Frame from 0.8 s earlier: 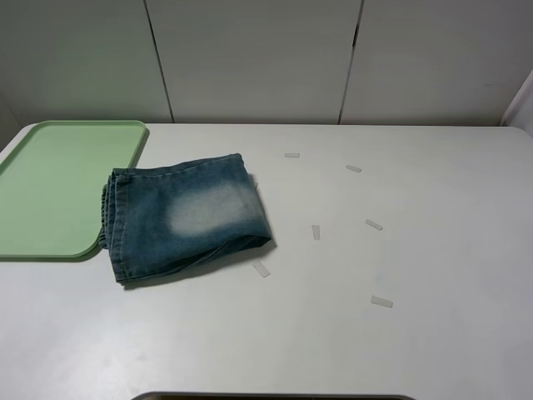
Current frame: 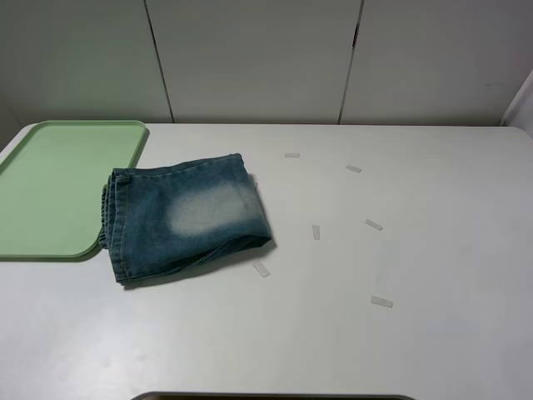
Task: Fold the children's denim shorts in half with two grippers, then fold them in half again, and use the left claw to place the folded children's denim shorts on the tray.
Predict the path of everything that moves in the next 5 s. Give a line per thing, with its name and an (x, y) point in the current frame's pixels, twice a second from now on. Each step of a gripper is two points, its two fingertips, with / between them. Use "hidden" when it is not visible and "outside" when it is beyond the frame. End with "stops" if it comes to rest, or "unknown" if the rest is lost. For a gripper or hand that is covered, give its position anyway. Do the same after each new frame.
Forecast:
left gripper: outside outside outside outside (97, 194)/(49, 233) (110, 235)/(59, 267) (106, 245)/(52, 278) (120, 241)/(67, 270) (136, 235)/(88, 259) (146, 229)/(125, 242) (138, 208)/(134, 215)

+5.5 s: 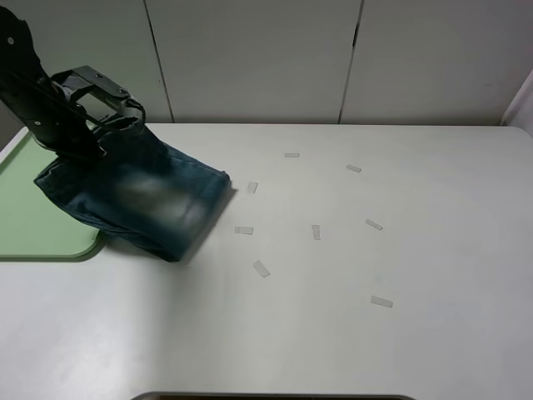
folded denim shorts: (136, 190) (73, 172) (54, 171) (44, 177) (37, 181) stops
left gripper: (102, 164)/(97, 170) (36, 154)/(32, 160) (16, 153)/(12, 159) (8, 163)/(4, 168) (7, 164)/(1, 173) (36, 148)/(5, 177) outside outside outside outside outside

